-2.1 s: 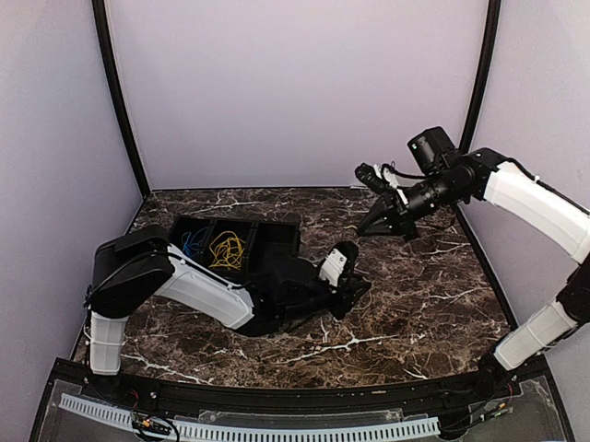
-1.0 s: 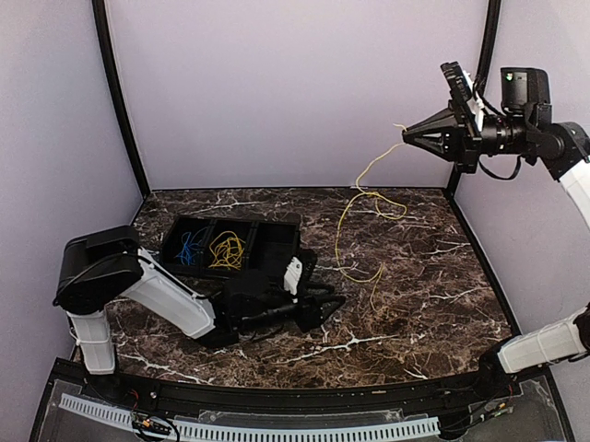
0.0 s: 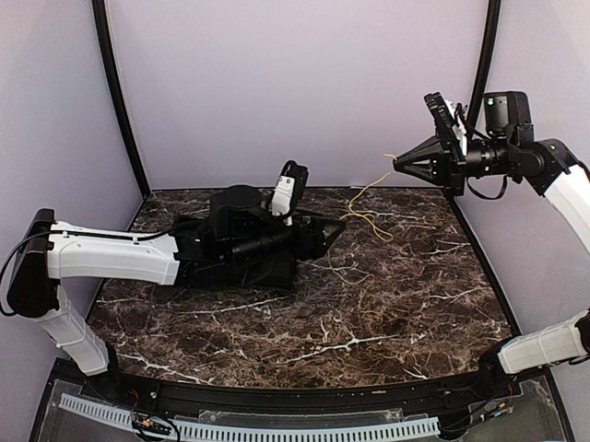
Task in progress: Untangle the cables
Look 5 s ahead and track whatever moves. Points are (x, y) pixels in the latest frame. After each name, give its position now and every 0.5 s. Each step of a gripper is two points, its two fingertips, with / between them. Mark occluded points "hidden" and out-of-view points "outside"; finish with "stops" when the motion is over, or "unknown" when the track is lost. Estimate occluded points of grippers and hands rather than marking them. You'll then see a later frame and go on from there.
yellow cable: (361, 228) (360, 228) (319, 208) (240, 156) (221, 179) (222, 202) (225, 233) (229, 243) (230, 247) (229, 249) (227, 251)
robot's left gripper: (323, 218)/(345, 226) (341, 232)/(341, 232) (283, 215)/(283, 215) (218, 133)/(218, 133) (206, 138)/(207, 138) (203, 156)/(203, 156) (210, 197)/(211, 197) (221, 220)/(221, 220) (225, 239)/(227, 239) (197, 202)/(211, 203) (213, 232)/(228, 233)
robot's right gripper: (396, 165)/(396, 165) (398, 160)/(398, 160) (403, 154)/(402, 140) (386, 242)/(385, 225) (389, 274)/(391, 257) (388, 274)/(390, 257) (387, 277)/(390, 259) (387, 280)/(389, 263) stops

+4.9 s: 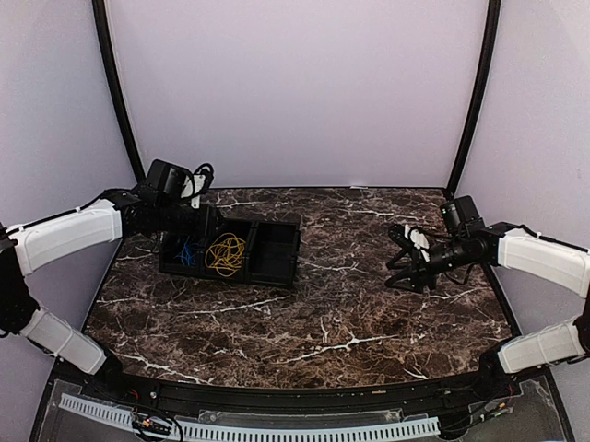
thin grey cable: (334, 267) (334, 267) (334, 267) (334, 267) (334, 267) (334, 267) (331, 262) (332, 241) (355, 206) (438, 170) (456, 170)
robot's left gripper: (211, 224)/(226, 224) (215, 266)/(224, 265) (227, 245)/(227, 245) (223, 239)/(232, 239) (226, 208)/(243, 211) (269, 246)/(285, 252) (283, 256)/(299, 262) (315, 247)/(333, 257) (343, 249)/(351, 254) (342, 268)/(347, 271) (329, 280)/(339, 287)
robot's right gripper: (387, 284)/(389, 266) (387, 285)/(389, 268) (387, 286)/(389, 269) (381, 275)/(383, 260) (347, 271)/(351, 259) (332, 264)/(336, 254) (328, 258)/(328, 258) (340, 193)/(340, 193) (357, 137)/(357, 137) (465, 46)/(465, 46) (470, 71)/(470, 71)

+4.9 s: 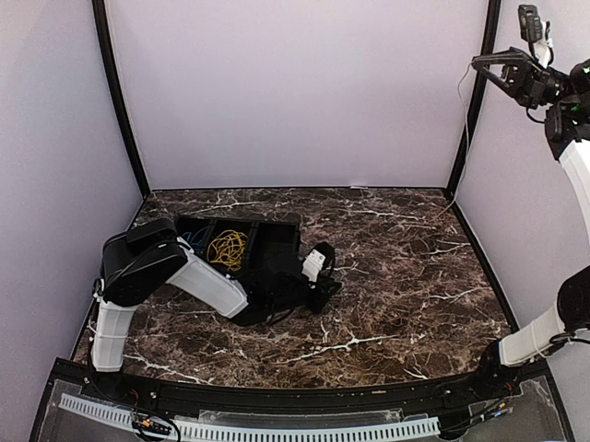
thin grey cable: (459, 168) (435, 186) (426, 203) (422, 206) (409, 205) (348, 200) (275, 223) (264, 230) (263, 240) (262, 242) (271, 239)
robot's left gripper: (333, 280)/(340, 285) (351, 237)/(366, 252) (396, 233)/(410, 251) (406, 258)/(409, 262) (382, 223)/(382, 223) (324, 178)/(325, 178) (285, 163)/(286, 163) (278, 189)/(278, 189) (280, 199)/(281, 199) (291, 214)/(292, 214) (303, 202)/(304, 202)
robot's right gripper: (473, 64)/(473, 64) (454, 116)/(454, 116) (439, 136)/(439, 136) (435, 140)/(435, 140) (429, 186)/(430, 180) (425, 228)/(428, 218) (425, 233)/(426, 221) (425, 234)/(426, 221) (424, 235)/(426, 222) (424, 236)/(426, 223) (423, 240)/(425, 227)

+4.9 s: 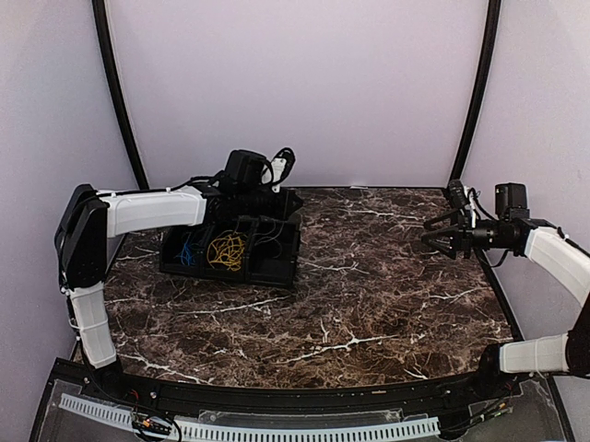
thin grey cable: (267, 239) (277, 244) (272, 256) (269, 259) (269, 259) (270, 257) (275, 250) hidden (275, 250) hidden (275, 250)
thin dark grey cable: (321, 299) (321, 299) (321, 299) (321, 299) (321, 299) (321, 299) (321, 299) (321, 299) (321, 299) (326, 296) (304, 246)
robot's left gripper: (301, 204)/(302, 204) (305, 208)/(305, 208) (289, 232)/(289, 232) (287, 242)/(288, 243) (283, 243)/(283, 243) (272, 244)/(283, 247) (254, 210)/(270, 213) (307, 265)/(319, 277) (324, 301)/(337, 311) (337, 290)/(337, 291) (310, 196)/(310, 196)
robot's right gripper: (423, 239)/(425, 226) (422, 243)/(423, 231) (421, 245)/(423, 232) (421, 246)/(423, 234) (421, 246)/(423, 234) (421, 247)/(423, 235) (418, 248)/(420, 236) (391, 282)/(392, 268) (390, 289)/(392, 275) stops

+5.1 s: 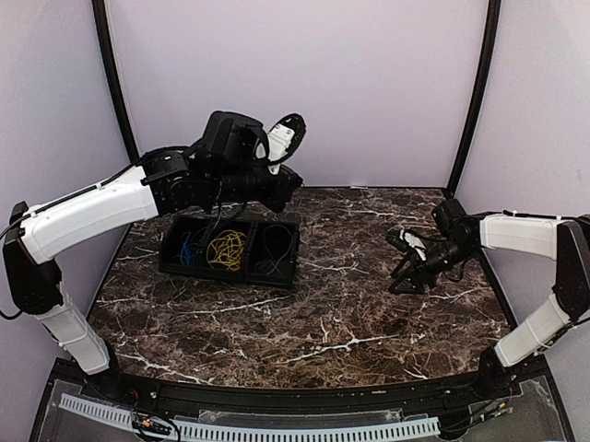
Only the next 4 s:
thin dark grey cable: (291, 230) (282, 239) (273, 249) (269, 257) stops
robot's left gripper: (298, 181)/(298, 181) (257, 160)/(258, 161) (257, 193)/(257, 194) (277, 222)/(277, 222) (279, 241)/(279, 241) (273, 235)/(274, 235) (266, 247)/(274, 251) (252, 217)/(272, 225) (181, 182)/(219, 188)
robot's right gripper: (390, 290)/(393, 277) (390, 289)/(393, 275) (390, 290)/(393, 276) (390, 291)/(393, 277) (390, 291)/(393, 278) (390, 292)/(393, 279) (390, 292)/(393, 279) (393, 274)/(398, 258) (421, 189)/(451, 174)

